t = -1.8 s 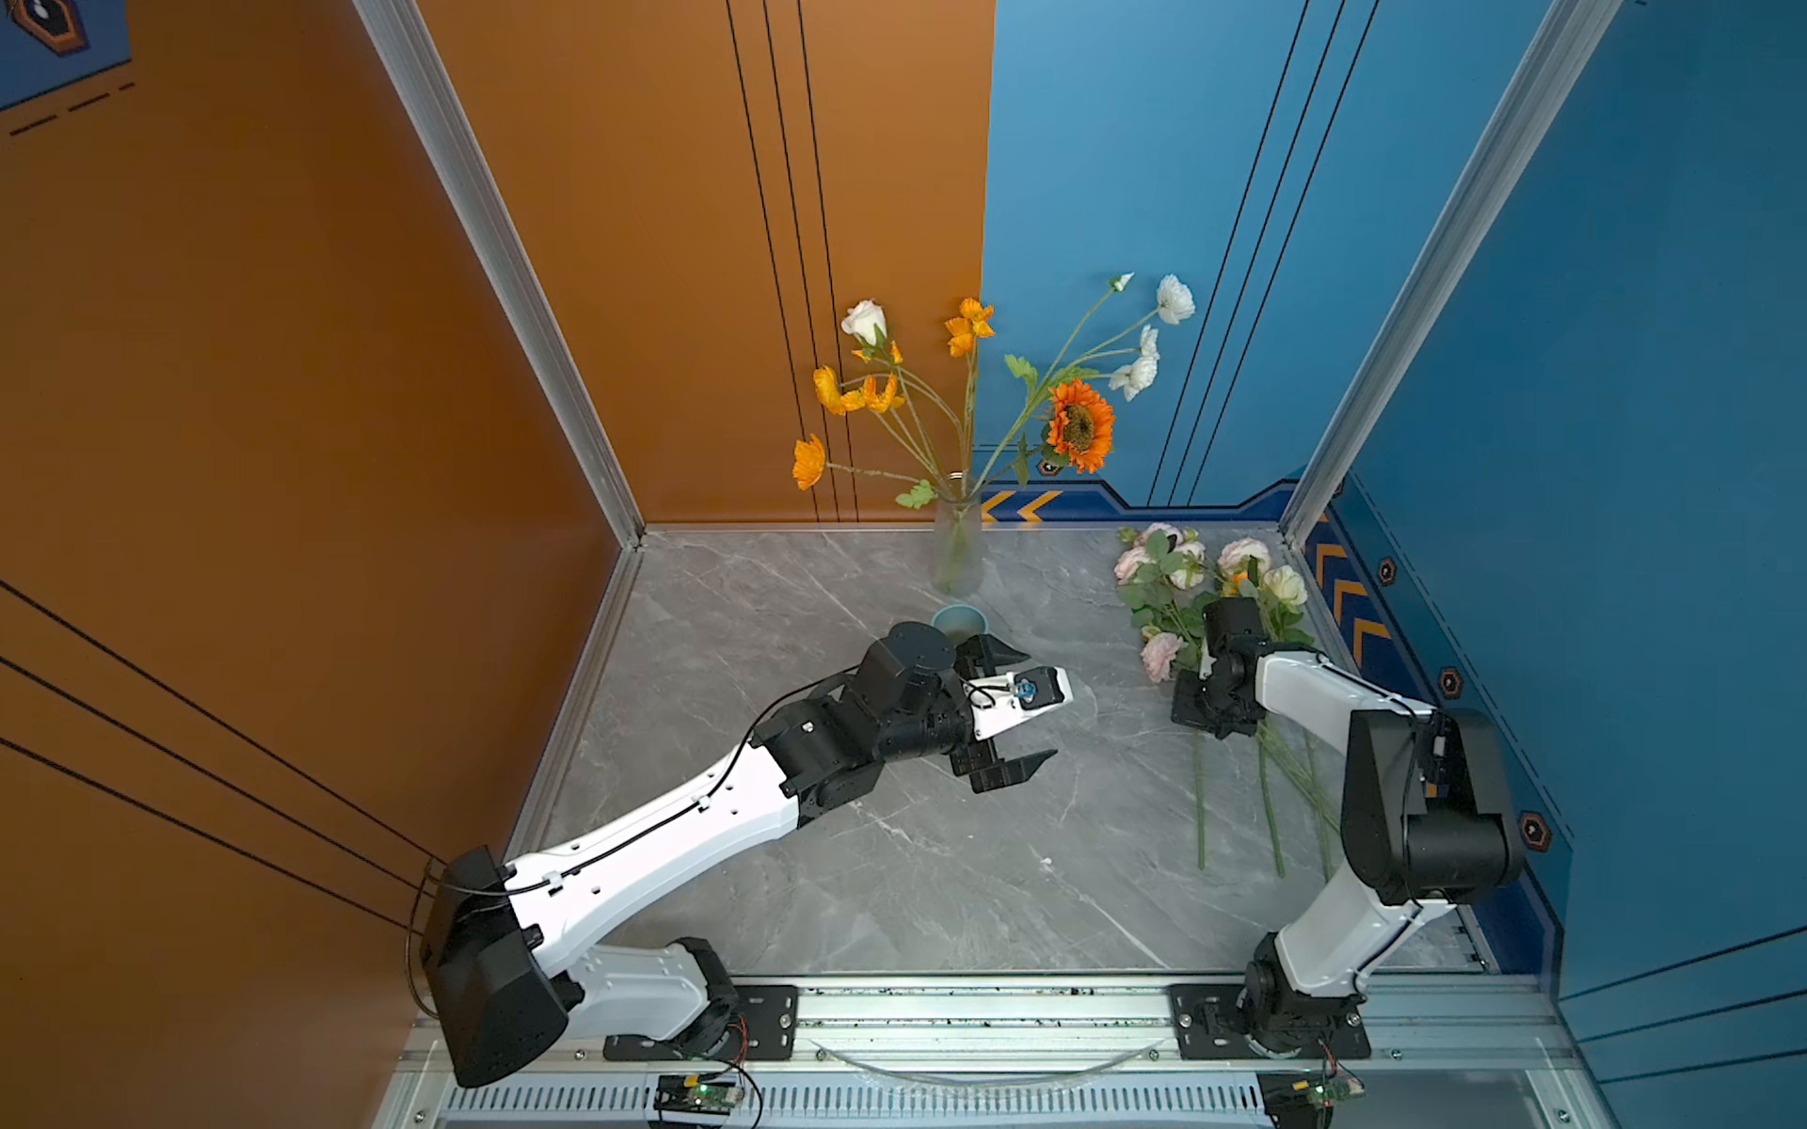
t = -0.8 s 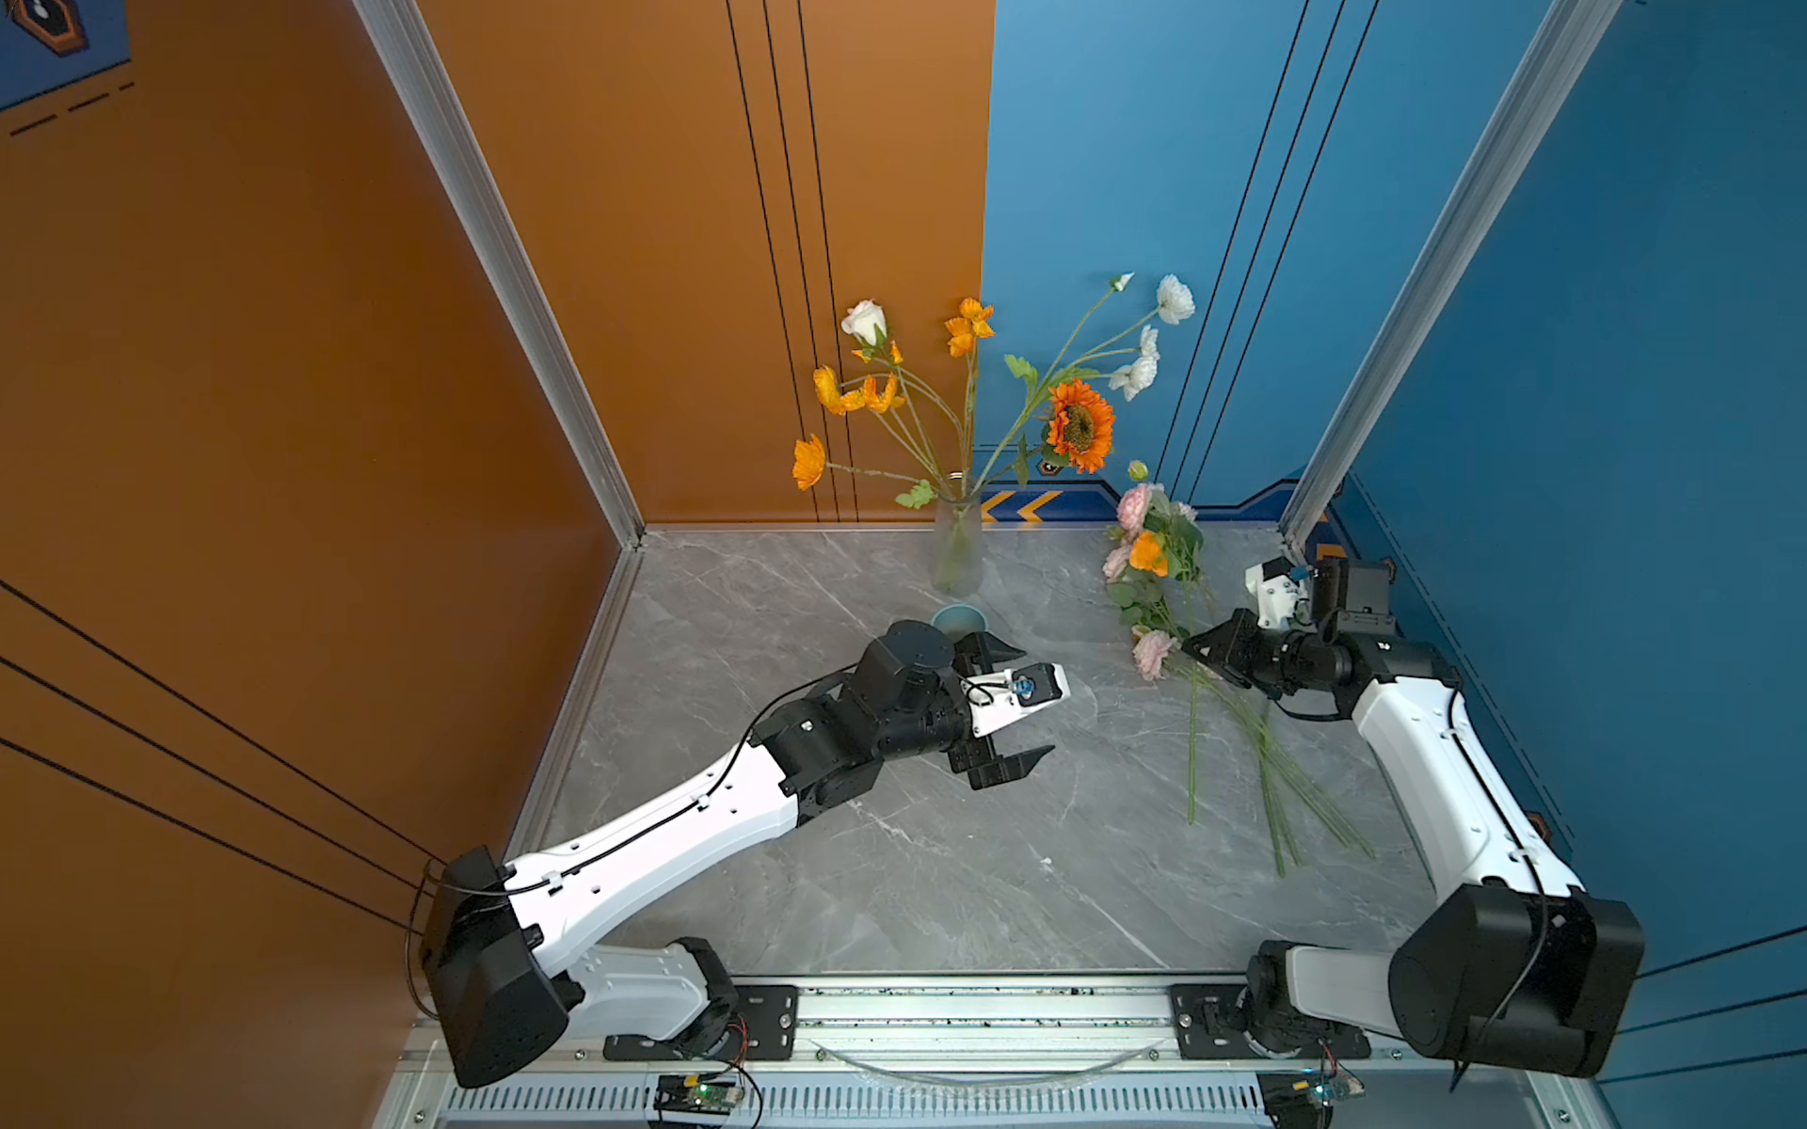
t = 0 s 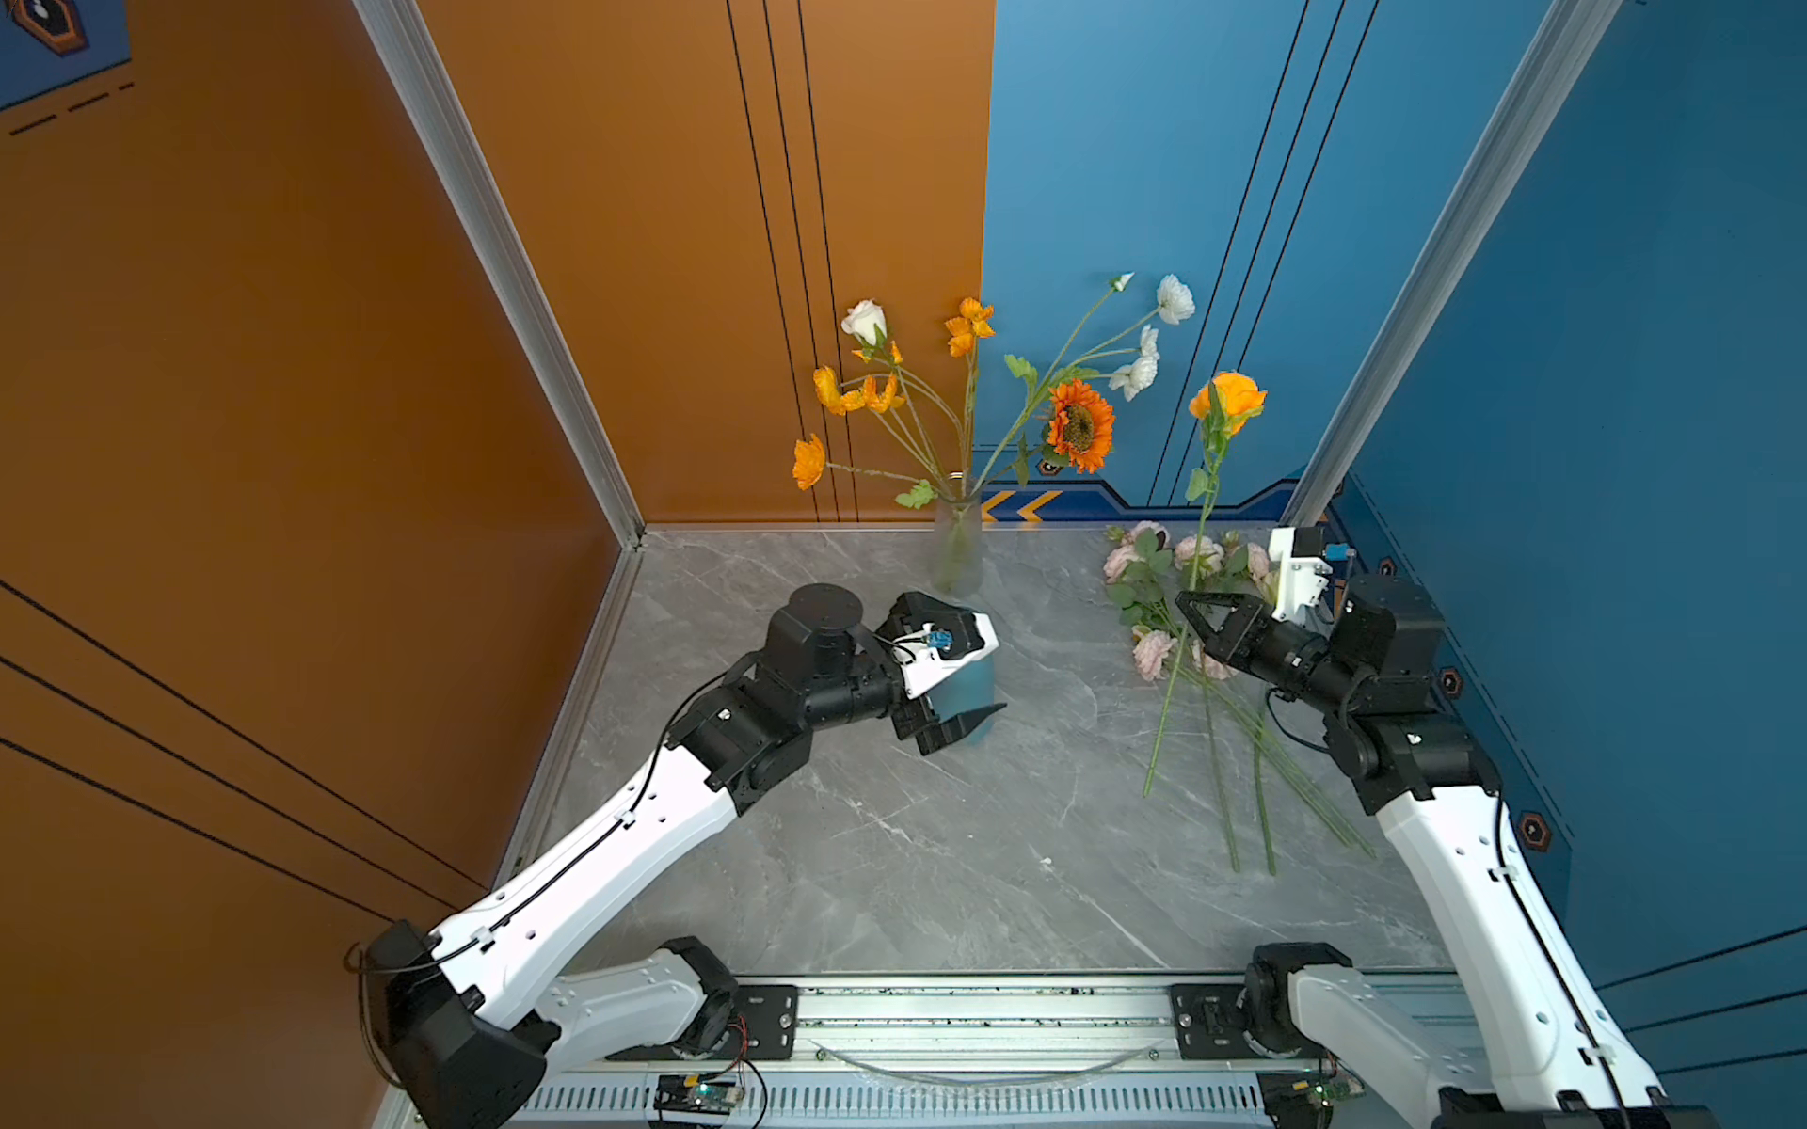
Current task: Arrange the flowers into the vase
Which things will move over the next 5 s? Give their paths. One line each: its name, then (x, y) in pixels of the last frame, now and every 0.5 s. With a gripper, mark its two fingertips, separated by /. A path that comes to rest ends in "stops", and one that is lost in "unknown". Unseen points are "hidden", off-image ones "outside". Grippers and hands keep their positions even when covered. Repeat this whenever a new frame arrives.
yellow rose: (1203, 528) (1082, 385) (971, 307) (909, 355) (895, 416) (895, 450) (897, 485) stops
robot's left gripper: (972, 618)/(1004, 707) (915, 630)/(951, 715) (883, 599)/(921, 667) (866, 583)/(906, 651) (862, 578)/(902, 646) (861, 577)/(900, 644) (861, 577)/(900, 645) (863, 579)/(902, 647) (924, 608)/(957, 672) (977, 670)/(1006, 742) (974, 672)/(1003, 745)
robot's right gripper: (1183, 599)/(1184, 599) (1087, 533)/(1089, 533) (960, 488)/(962, 487) (930, 509)/(932, 508) (933, 587)/(934, 586) (936, 594)/(938, 592) (933, 601)/(941, 594) (970, 619)/(1019, 590) (1197, 624)/(1255, 644) (1194, 711)/(1229, 726) (1195, 703)/(1211, 709)

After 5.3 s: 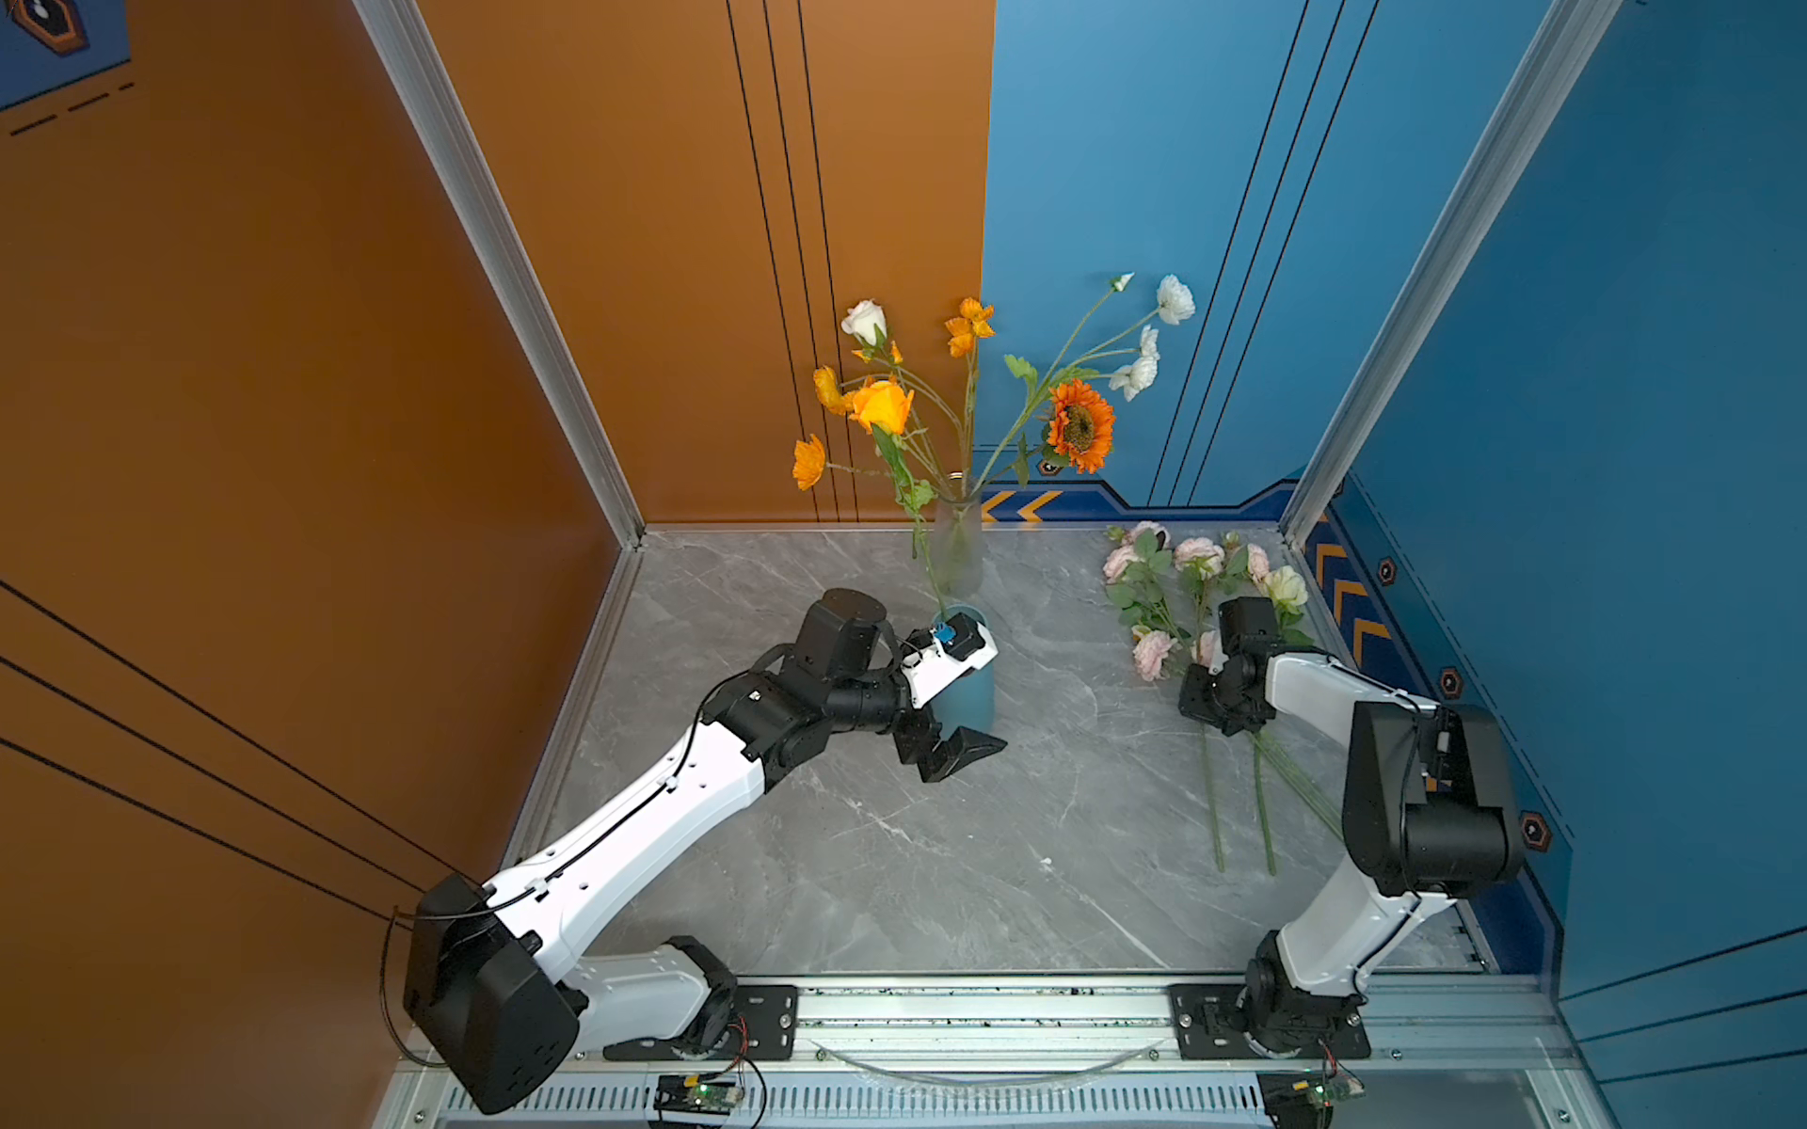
pink flower spray with round leaves: (1214, 638) (1223, 605) (1250, 531) (1190, 366) (1140, 248) (1147, 265) (1139, 346) (1097, 404) (1087, 430) stops
robot's left gripper: (973, 672)/(1002, 746) (972, 673)/(1001, 746) (968, 670)/(998, 744) (897, 609)/(935, 679) (886, 591)/(924, 658) stops
robot's right gripper: (1192, 709)/(1200, 711) (1198, 683)/(1200, 683) (1214, 642)/(1216, 643) (1149, 530)/(1151, 530) (1060, 468)/(1063, 468) (1006, 480)/(1008, 480) (994, 540)/(998, 540) (975, 582)/(979, 583) (976, 598)/(993, 600) (964, 600)/(1005, 604) (1048, 587)/(1130, 591)

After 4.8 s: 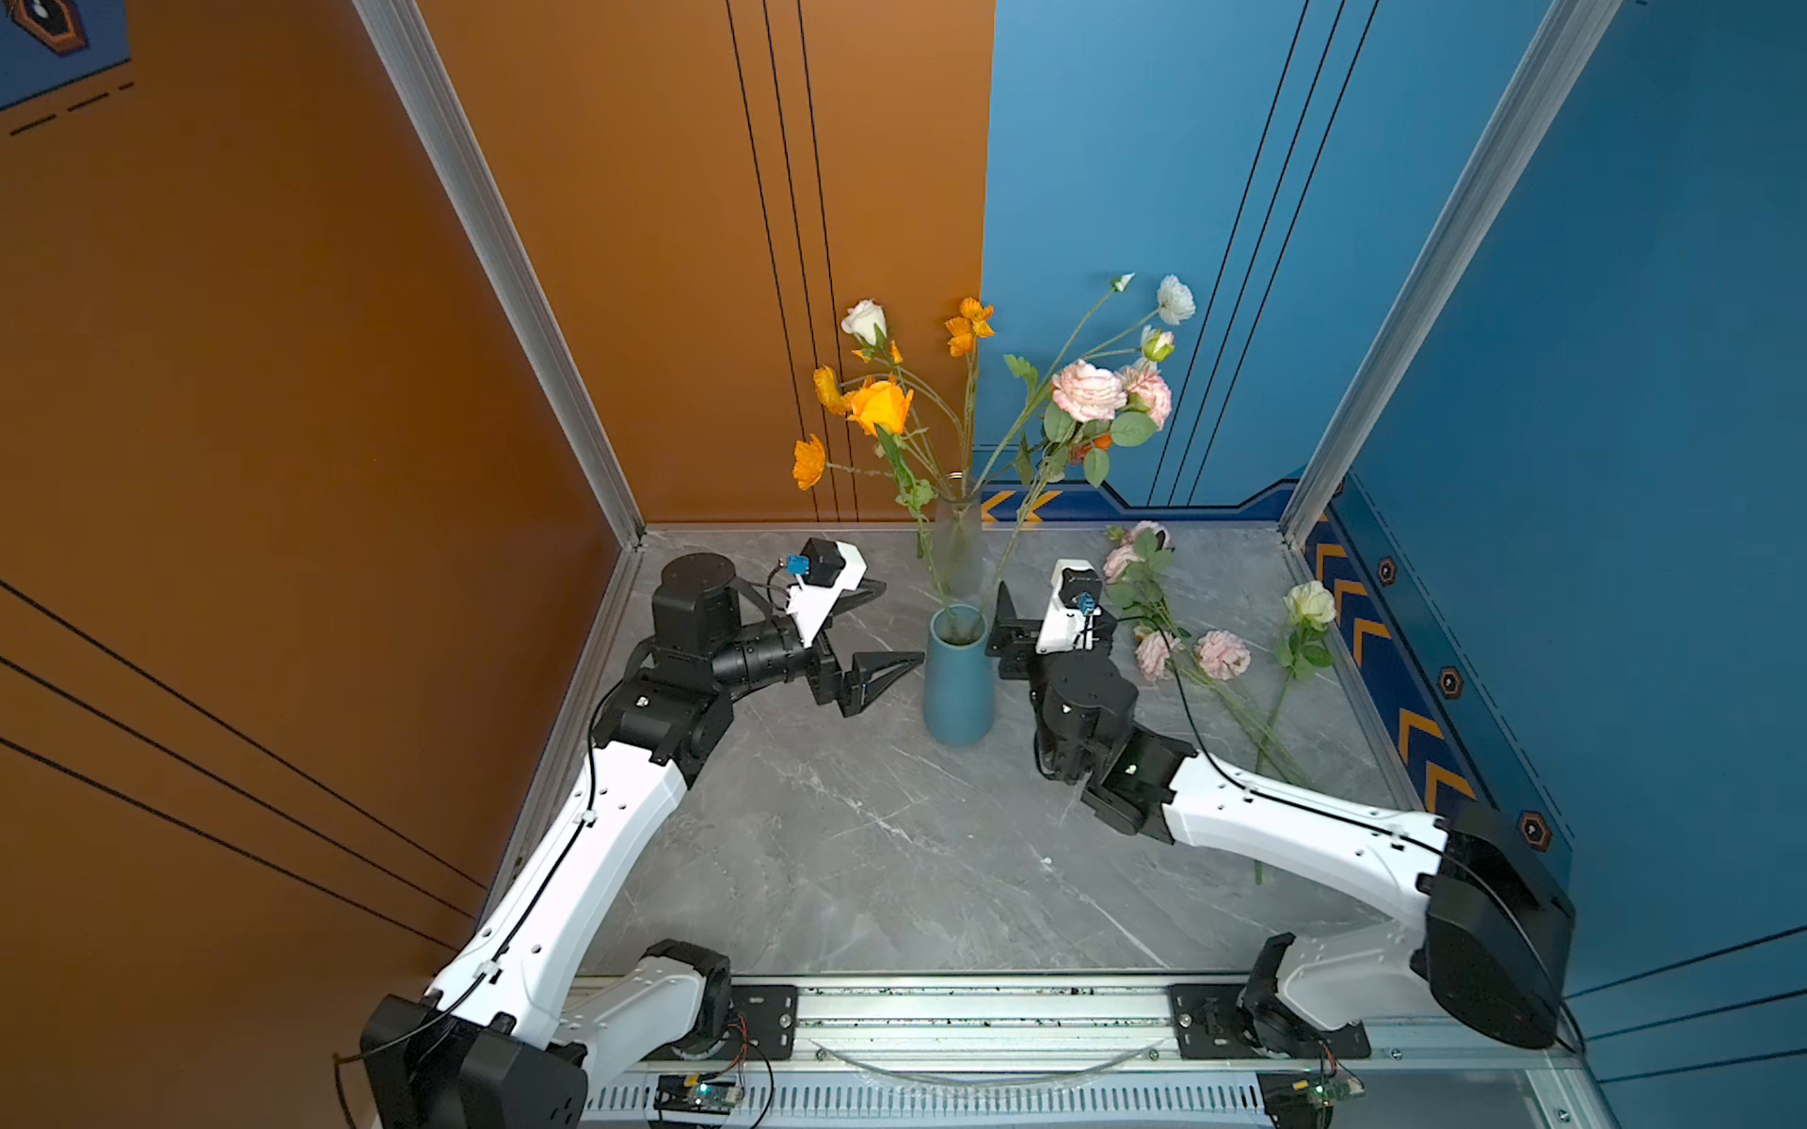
pink two-bloom flower with bare stem: (1225, 703) (1225, 703) (1225, 703) (1225, 703) (1217, 694) (1231, 669) (1242, 620) (1252, 571) (1221, 450) (1036, 417) (918, 415)
pink flower spray with dense leaves: (1166, 615) (1166, 615) (1166, 615) (1166, 615) (1172, 610) (1245, 607) stops
robot's left gripper: (884, 590)/(920, 656) (959, 634)/(988, 709) (1003, 689)/(1026, 765) (1000, 687)/(1023, 763) (997, 683)/(1021, 758) (996, 682)/(1020, 757) (991, 678)/(1017, 752) (964, 653)/(993, 727) (875, 594)/(916, 668) (858, 582)/(900, 651) (859, 583)/(900, 652)
robot's right gripper: (1002, 587)/(1070, 590) (1213, 625)/(1294, 651) (1258, 721)/(1294, 733) (1268, 746)/(1299, 756) (1252, 742)/(1270, 748) (1233, 730)/(1235, 731) (1216, 712)/(1218, 712) (1245, 664)/(1247, 664) (1212, 580)/(1214, 581) (1055, 550)/(1058, 549) (943, 527)/(945, 525)

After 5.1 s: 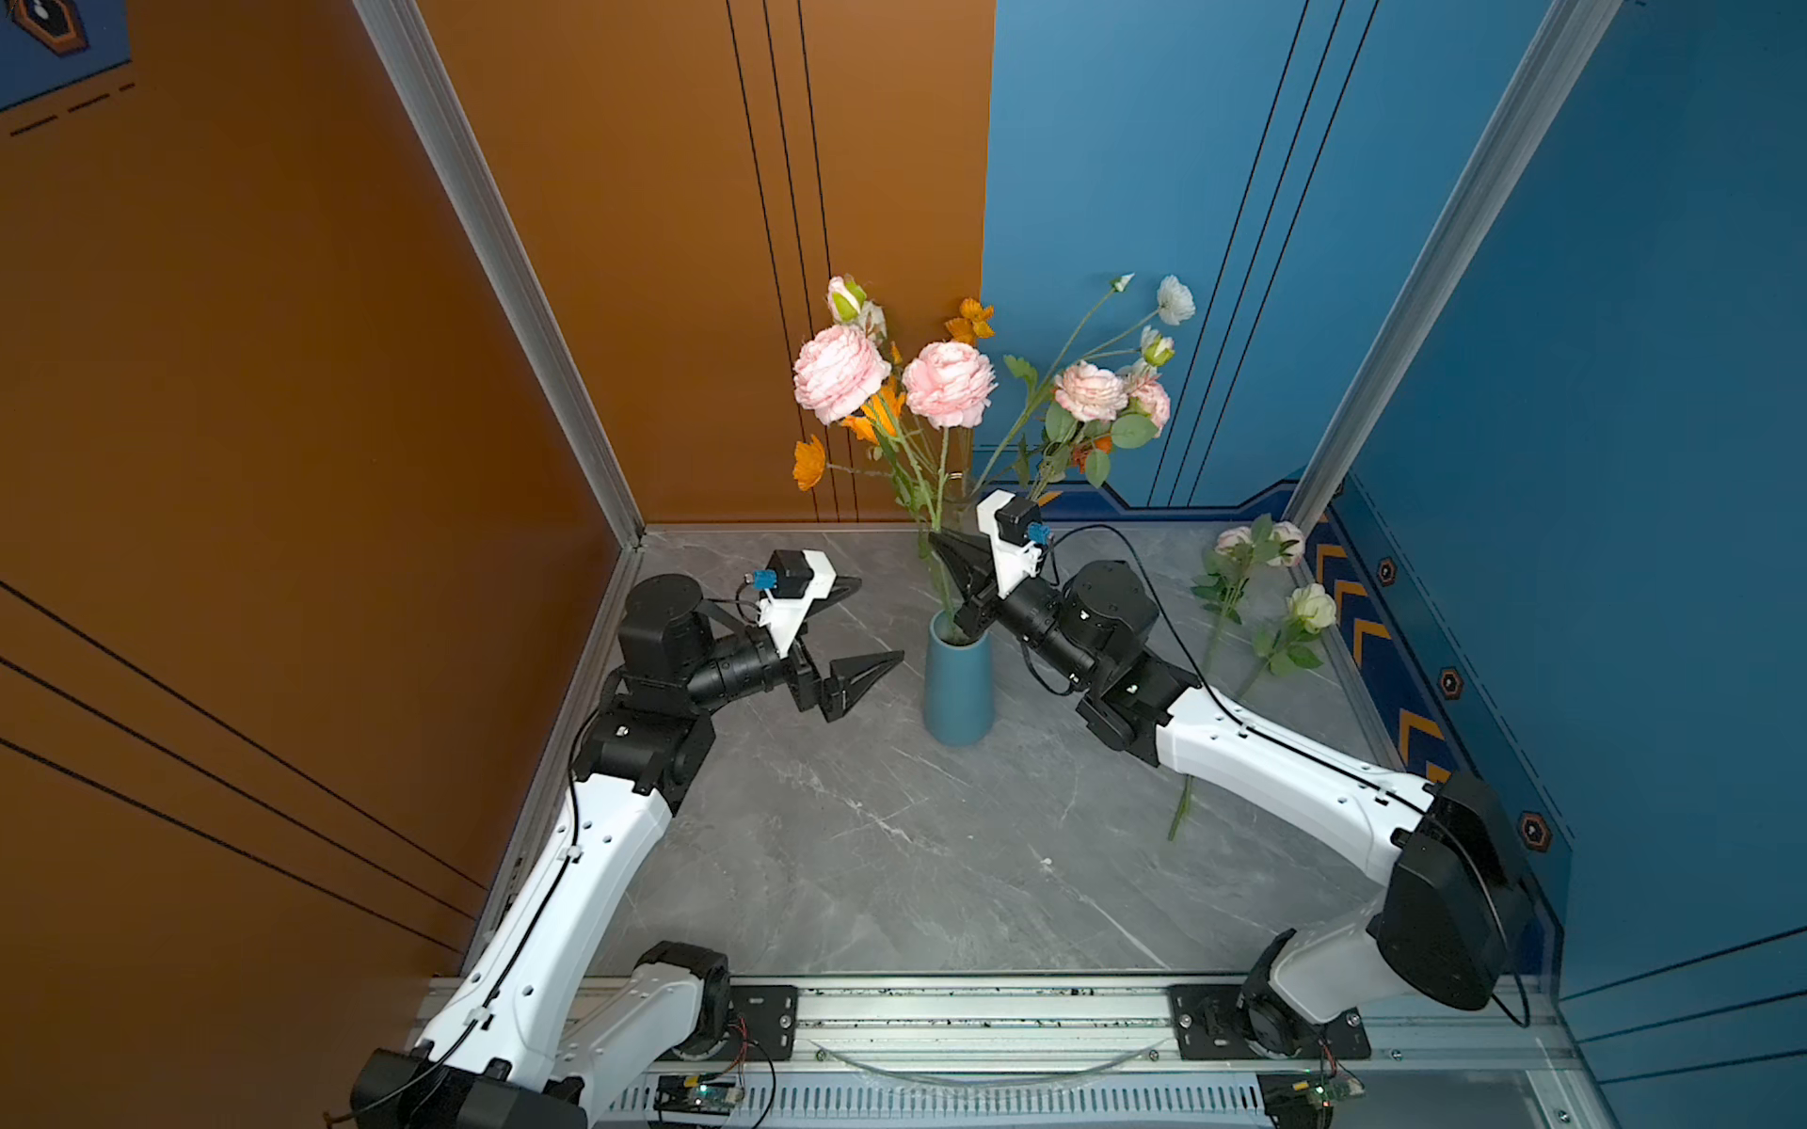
pink two-bloom flower with bare stem: (901, 415) (876, 480) (858, 535) (875, 569) (889, 579) stops
pink flower spray with dense leaves: (1234, 607) (1234, 607) (1234, 607) (1234, 607) (1234, 607) (1234, 607) (1234, 607) (1234, 607) (1229, 605) (1226, 597) (1216, 568)
robot's left gripper: (859, 584)/(900, 653) (877, 595)/(911, 668) (881, 598)/(914, 670) (884, 600)/(917, 671) (885, 600)/(917, 672) (935, 631)/(957, 712) (996, 676)/(1022, 759) (1003, 702)/(1025, 787) stops
robot's right gripper: (936, 533)/(938, 531) (932, 573)/(934, 572) (931, 617)/(932, 615) (929, 636)/(941, 622) (954, 651)/(985, 616) (1062, 631)/(1136, 610) (1216, 659)/(1268, 689) (1207, 655)/(1235, 675) (1199, 646)/(1213, 656) (1196, 646)/(1209, 655) (1192, 652)/(1198, 656)

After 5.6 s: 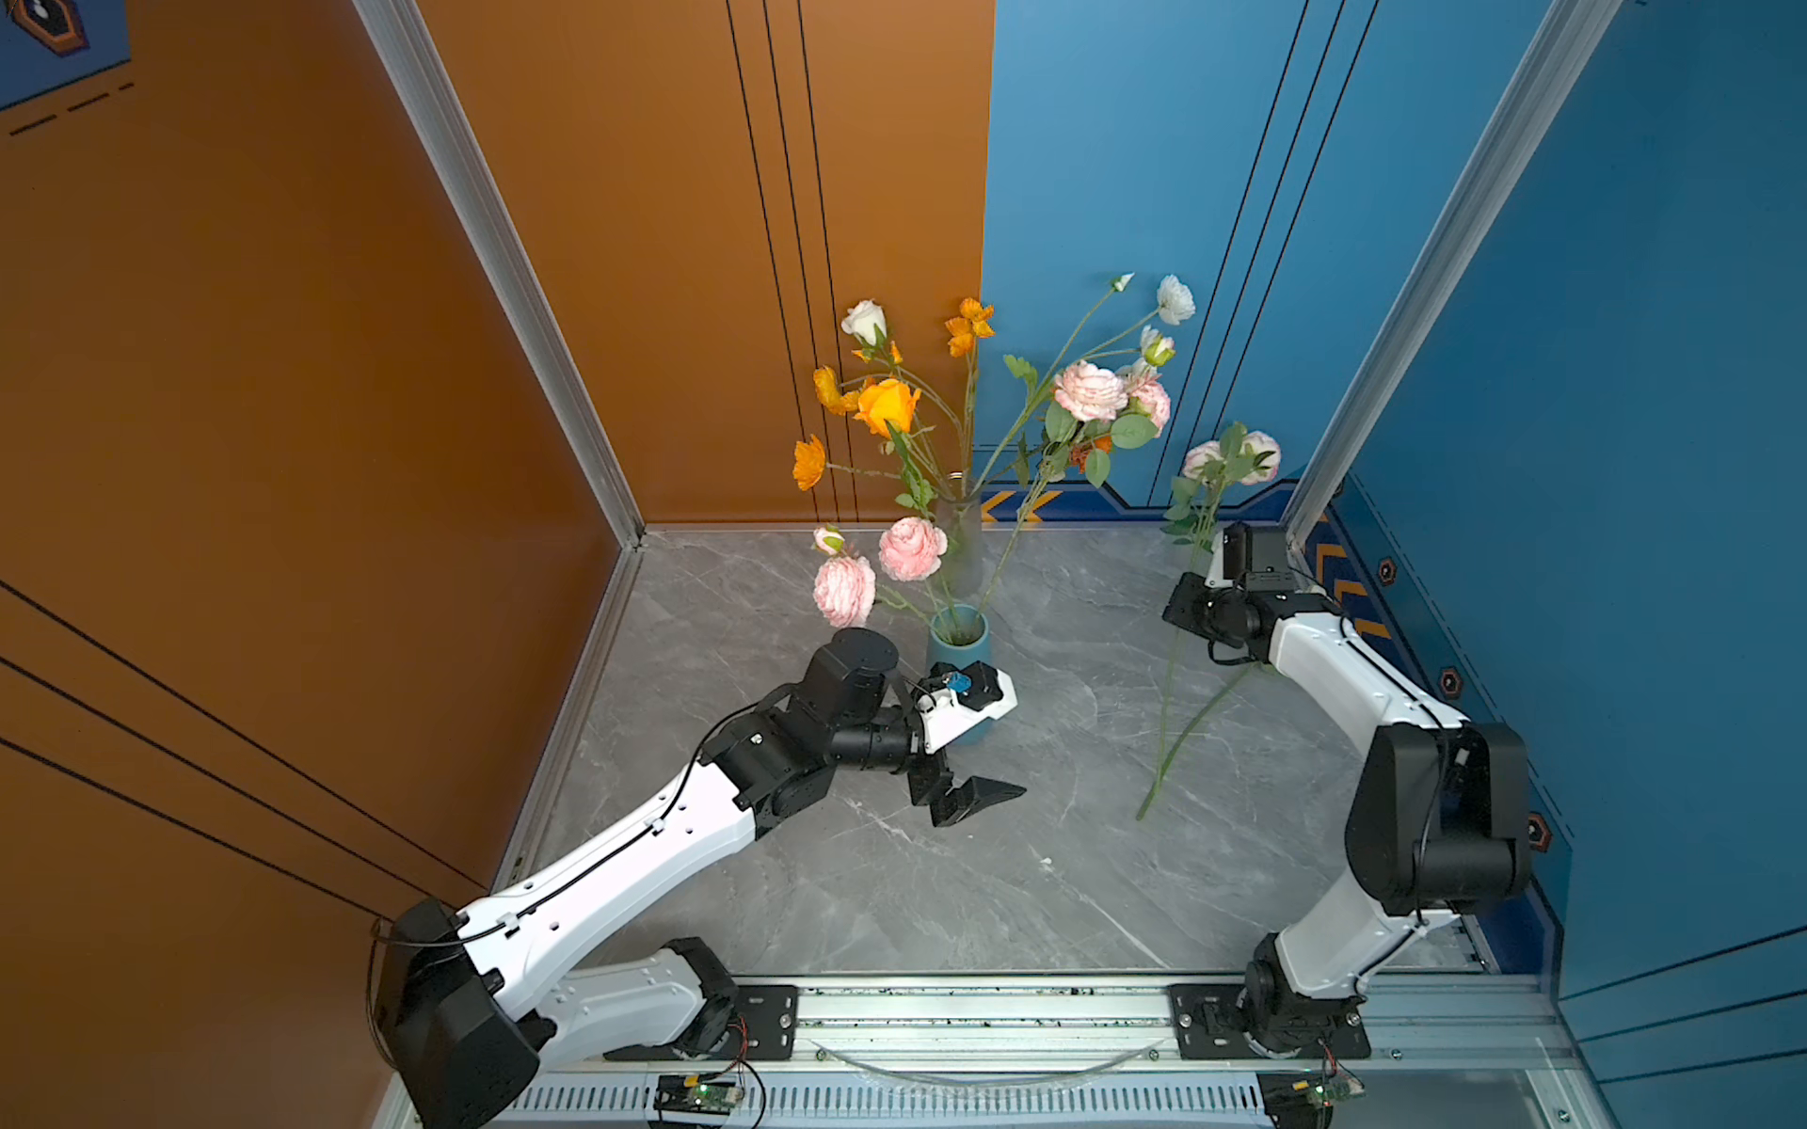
pink flower spray with dense leaves: (1206, 536) (1200, 434) (1194, 332) (1169, 305) (1149, 369) (1093, 411) (1050, 469) (1086, 488) (1102, 492) stops
robot's left gripper: (1000, 706)/(1022, 792) (952, 670)/(977, 760) (920, 640)/(950, 724) (917, 630)/(948, 712) (916, 630)/(948, 711) (917, 630)/(948, 711) (915, 629)/(946, 709) (916, 626)/(947, 707) (916, 626)/(947, 706) (1000, 693)/(1026, 774) (1009, 729)/(1031, 814)
robot's right gripper: (1178, 607)/(1180, 608) (1189, 572)/(1191, 573) (1123, 503)/(1126, 503) (1055, 465)/(1057, 465) (1028, 499)/(1030, 499) (986, 555)/(989, 555) (963, 575)/(985, 575) (962, 602)/(1032, 602) (1013, 607)/(1100, 609) (1203, 651)/(1265, 681) (1223, 697)/(1276, 735)

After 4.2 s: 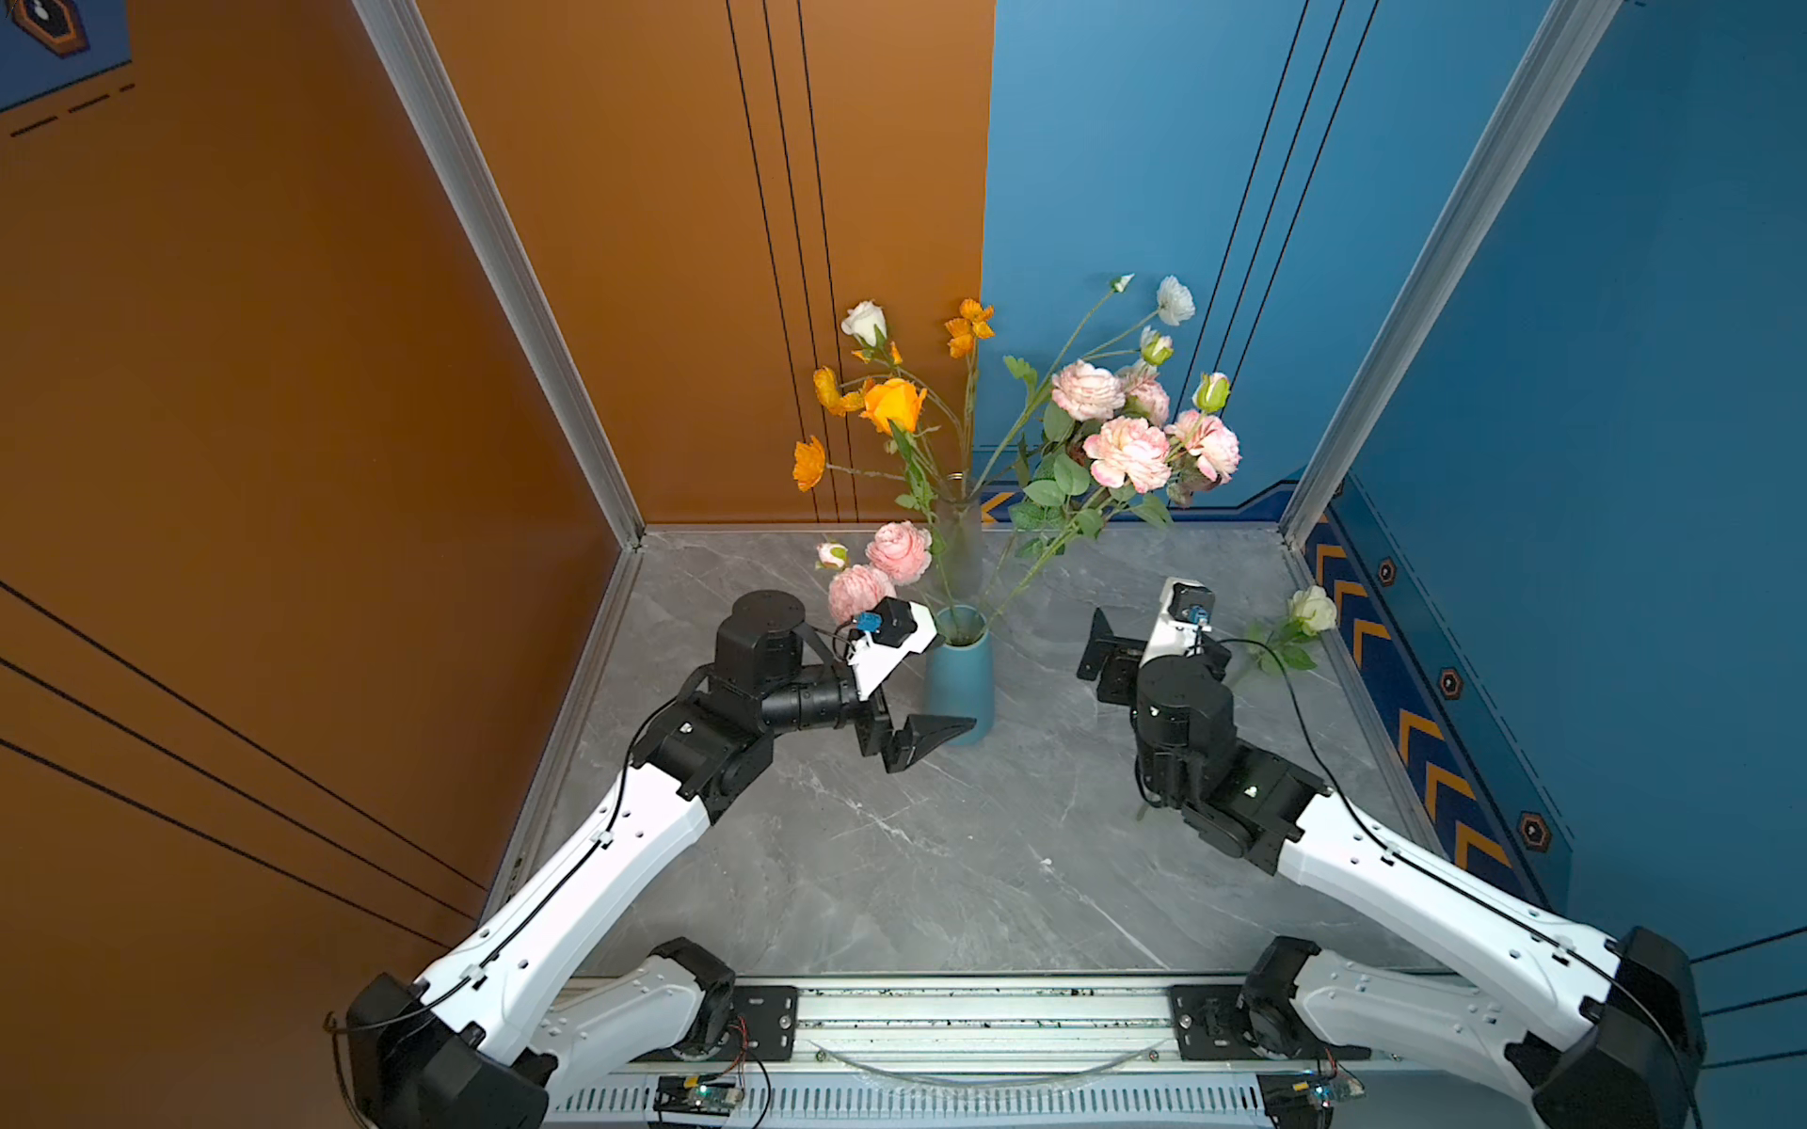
cream white rose: (1262, 666) (1262, 666) (1262, 666) (1259, 663) (1250, 657) (1243, 649) (1247, 601) (1256, 550) (1282, 484) (1166, 392) (1083, 387)
robot's left gripper: (943, 642)/(971, 721) (1013, 719)/(1037, 802) (1008, 730)/(1028, 815) (1007, 730)/(1026, 816) (1007, 730)/(1026, 816) (1006, 732)/(1025, 818) (994, 717)/(1013, 807) (913, 633)/(948, 716) (917, 635)/(951, 718) (911, 624)/(946, 707) (904, 618)/(940, 700)
robot's right gripper: (1093, 613)/(1176, 625) (1216, 684)/(1270, 718) (1217, 700)/(1268, 737) (1213, 693)/(1254, 722) (1214, 672)/(1237, 690) (1207, 682)/(1209, 683) (1177, 670)/(1179, 671) (1185, 626)/(1187, 626) (1178, 591)/(1181, 591) (1061, 512)/(1064, 512) (978, 492)/(981, 491)

